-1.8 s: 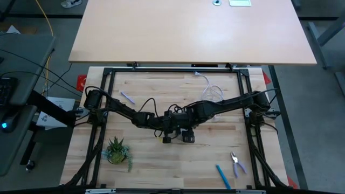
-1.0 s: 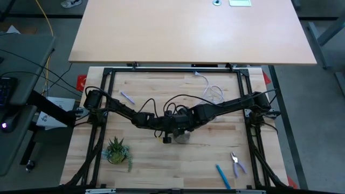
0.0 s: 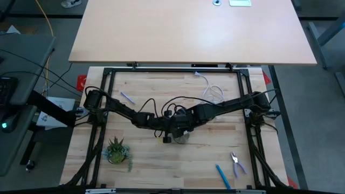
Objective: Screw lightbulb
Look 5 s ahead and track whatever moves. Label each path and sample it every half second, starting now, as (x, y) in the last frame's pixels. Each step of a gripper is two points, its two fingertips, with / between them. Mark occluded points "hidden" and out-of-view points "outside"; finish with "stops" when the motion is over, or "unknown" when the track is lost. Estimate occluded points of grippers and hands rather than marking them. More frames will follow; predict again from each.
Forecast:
robot's right gripper: (178, 132)/(187, 127) (180, 130)/(186, 119) (182, 131)/(181, 118) (187, 137)/(178, 126) (186, 136)/(179, 125) (184, 134)/(179, 126) (182, 133)/(182, 124) (179, 134)/(183, 126) (175, 133)/(180, 126) (176, 128)/(175, 118) (175, 128)/(172, 119)

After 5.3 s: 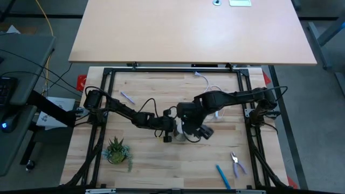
robot's right gripper: (193, 136)/(186, 129) (186, 130)/(179, 124) (184, 130)/(177, 123) (185, 131)/(178, 125) (186, 132)/(179, 126) (185, 132)/(181, 126) (182, 131)/(182, 124) (178, 130)/(182, 126) (178, 127)/(181, 121) (185, 120)/(189, 114) (185, 133)/(188, 128)

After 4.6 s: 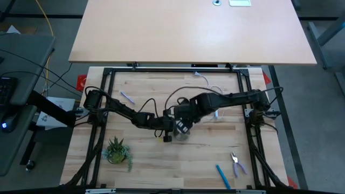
white light bulb: (181, 124) (181, 124) (181, 124) (181, 124) (181, 124) (181, 124) (181, 124) (181, 124) (181, 124) (187, 125) (192, 125)
round gray lamp base with socket: (182, 133) (181, 132) (180, 132) (180, 131) (180, 131) (180, 130) (180, 130) (180, 130) (180, 130) (186, 131) (190, 131)
robot's left gripper: (178, 126)/(178, 126) (178, 126)/(178, 126) (172, 121)/(172, 121) (153, 105)/(153, 105) (137, 93)/(137, 93) (142, 91)/(142, 91) (164, 113)/(164, 116) (175, 127)/(175, 127) (175, 128)/(175, 128) (180, 129)/(180, 129) (186, 125)/(186, 125)
robot's right gripper: (186, 123)/(191, 118) (182, 135)/(185, 129) (181, 134)/(182, 127) (209, 102)/(213, 96) (210, 107)/(214, 102) (210, 104)/(213, 101) (208, 90)/(212, 86) (198, 105)/(201, 102) (187, 121)/(191, 120) (193, 116)/(198, 114) (199, 120)/(204, 119)

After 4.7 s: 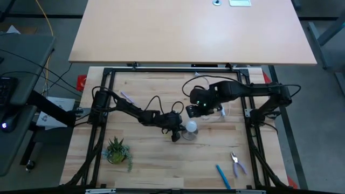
robot's right gripper: (194, 116)/(199, 115) (191, 117)/(197, 117) (190, 117)/(195, 118) (189, 115)/(194, 115) (193, 110)/(203, 111) (191, 116)/(202, 118) (189, 119)/(199, 121) (187, 121)/(198, 122) (189, 122)/(197, 122) (191, 126)/(197, 122) (195, 128)/(193, 120)

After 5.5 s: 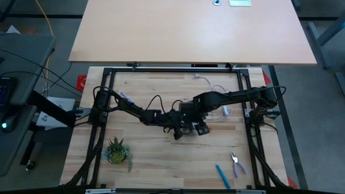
robot's right gripper: (196, 127)/(193, 119) (194, 127)/(192, 119) (196, 127)/(193, 117) (200, 125)/(198, 114) (194, 117)/(205, 113) (186, 120)/(198, 119) (187, 121)/(199, 121) (187, 121)/(199, 121) (188, 121)/(199, 121) (190, 123)/(198, 120) (195, 126)/(191, 119)

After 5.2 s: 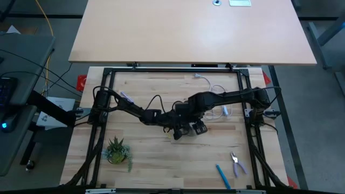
robot's right gripper: (194, 126)/(191, 119) (194, 126)/(191, 119) (194, 130)/(189, 118) (197, 126)/(205, 116) (189, 123)/(200, 117) (188, 125)/(199, 120) (186, 126)/(197, 122) (190, 126)/(197, 122) (195, 128)/(193, 121) (194, 128)/(190, 120) (194, 127)/(189, 120)

